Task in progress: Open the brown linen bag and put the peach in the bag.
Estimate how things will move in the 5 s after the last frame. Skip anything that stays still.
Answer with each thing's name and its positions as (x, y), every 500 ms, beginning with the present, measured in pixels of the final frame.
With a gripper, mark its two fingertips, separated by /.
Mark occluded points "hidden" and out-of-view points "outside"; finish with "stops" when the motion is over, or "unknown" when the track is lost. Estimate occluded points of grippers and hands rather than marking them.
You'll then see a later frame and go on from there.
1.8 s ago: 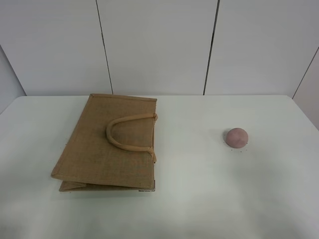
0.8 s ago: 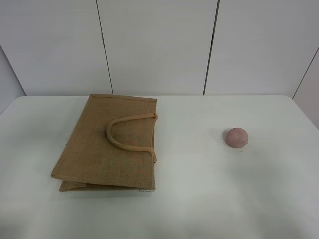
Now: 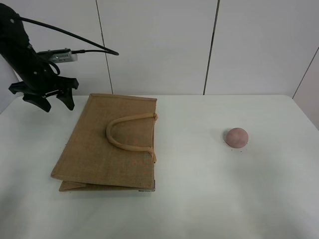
brown linen bag: (112, 145) (112, 145) (112, 145) (112, 146) (112, 147) (110, 144) (108, 137) (107, 134) stops
left gripper: (48, 112)/(72, 110) (81, 123)/(103, 121) (98, 131)/(119, 131) (102, 138)/(117, 137) (104, 130)/(112, 130) (99, 96)/(104, 97) (87, 49)/(92, 49) (82, 39)/(87, 40) stops
right gripper: outside outside outside outside outside outside outside outside (245, 133)/(282, 130) (225, 131)/(254, 128) (227, 139)/(245, 136)

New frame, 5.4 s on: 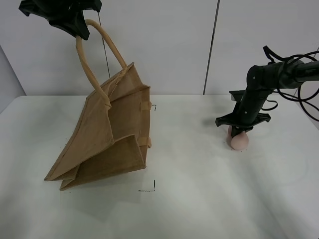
pink peach: (238, 138) (222, 88) (155, 89) (129, 112) (118, 122) (117, 130) stops
left gripper: (82, 39)/(87, 40) (79, 35)/(84, 35) stops
right gripper: (232, 137)/(237, 135) (215, 88)/(219, 86) (148, 88)/(151, 85) (120, 111)/(124, 109) (108, 122)/(114, 120) (121, 126)/(136, 122) (161, 114)/(189, 103) (204, 108)/(232, 102) (222, 104)/(252, 99) (253, 135)/(289, 128) (277, 164)/(318, 154)

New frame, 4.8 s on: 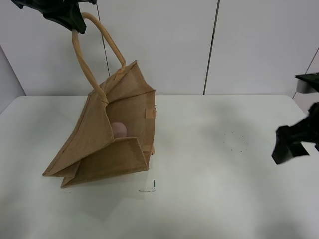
brown linen bag: (108, 133) (108, 133) (108, 133) (108, 133) (110, 137) (112, 143) stops
left gripper: (78, 33)/(83, 34) (78, 33)/(83, 34) (78, 33)/(83, 34) (78, 33)/(83, 34) (84, 53)/(90, 54) (103, 90)/(109, 91) (87, 96)/(100, 97) (71, 102)/(90, 103) (51, 105)/(75, 105) (35, 98)/(62, 97) (3, 148)/(19, 146)

